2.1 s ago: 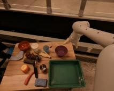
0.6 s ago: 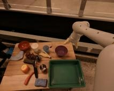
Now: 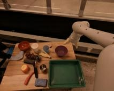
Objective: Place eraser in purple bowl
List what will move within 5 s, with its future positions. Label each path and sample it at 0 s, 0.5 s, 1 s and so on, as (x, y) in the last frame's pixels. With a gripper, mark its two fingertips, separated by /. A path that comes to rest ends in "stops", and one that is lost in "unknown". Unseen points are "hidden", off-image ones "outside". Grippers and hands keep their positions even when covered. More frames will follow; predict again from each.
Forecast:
robot's right gripper: (66, 44)/(77, 47) (61, 42)/(72, 44) (47, 44)/(59, 43) (38, 49)/(50, 46) (39, 48)/(51, 45) (34, 50)/(45, 45) (26, 52)/(36, 46) (22, 56)/(32, 49) (21, 57)/(31, 50) (18, 61)/(28, 54) (17, 63)/(27, 55)

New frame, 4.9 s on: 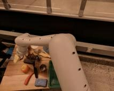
black rectangular eraser: (29, 61) (29, 61) (29, 61) (29, 61) (29, 61) (29, 61) (29, 61) (29, 62) (29, 62) (28, 65) (27, 64)
yellow-red apple: (25, 69) (25, 69) (25, 69) (25, 69) (25, 69) (25, 69) (25, 69) (25, 69) (25, 69) (24, 70) (24, 71)
robot's right gripper: (17, 62)/(27, 55) (15, 63)/(26, 56) (15, 64)/(25, 57) (17, 65)/(27, 58) (19, 64)/(28, 58) (20, 64)/(29, 58) (20, 65)/(29, 59) (21, 66)/(30, 59) (22, 65)/(29, 60) (25, 63)/(26, 63) (25, 63)/(26, 63)

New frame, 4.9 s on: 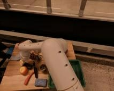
black rectangular eraser: (28, 66) (26, 60) (28, 54) (37, 52) (43, 49) (47, 47) (56, 43) (62, 42) (61, 48) (61, 50) (61, 50)
robot's right gripper: (26, 63)/(26, 63) (23, 58)/(24, 57) (25, 49)/(25, 48) (38, 45)/(39, 45) (41, 45)/(42, 45) (44, 43)/(44, 43) (56, 38)/(57, 37) (64, 37)/(65, 37) (62, 44)/(63, 44) (58, 45)/(65, 47) (57, 43)/(67, 46)

